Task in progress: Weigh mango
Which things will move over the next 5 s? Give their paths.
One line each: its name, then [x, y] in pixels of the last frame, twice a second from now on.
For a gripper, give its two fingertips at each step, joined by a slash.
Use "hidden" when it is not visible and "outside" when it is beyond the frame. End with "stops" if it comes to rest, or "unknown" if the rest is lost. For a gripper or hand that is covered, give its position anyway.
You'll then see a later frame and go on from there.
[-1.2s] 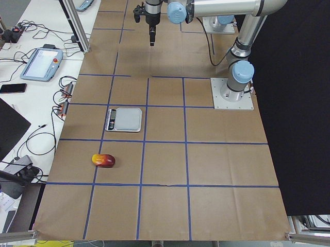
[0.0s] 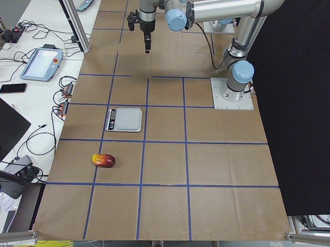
red and yellow mango: [104, 161] [104, 161] [104, 161] [104, 161] [104, 161] [104, 160] [105, 154] [110, 138] [115, 122] [120, 111] [125, 115]
black robot gripper: [147, 53]/[148, 48] [130, 92]/[131, 85] [113, 127]/[115, 118] [100, 151]/[103, 141] [91, 170]/[94, 158] [95, 170]/[98, 158] [98, 165]/[100, 154] [104, 148]/[106, 138] [110, 131]/[112, 122] [116, 120]/[118, 111] [122, 120]/[123, 112]

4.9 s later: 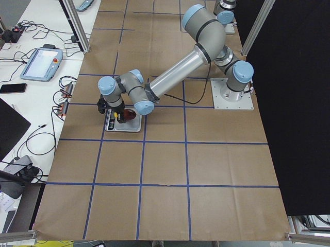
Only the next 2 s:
black robot gripper: [122, 122]/[123, 114] [125, 102]/[126, 95] [128, 82]/[129, 76] [139, 65]/[140, 60] [151, 49]/[152, 44]

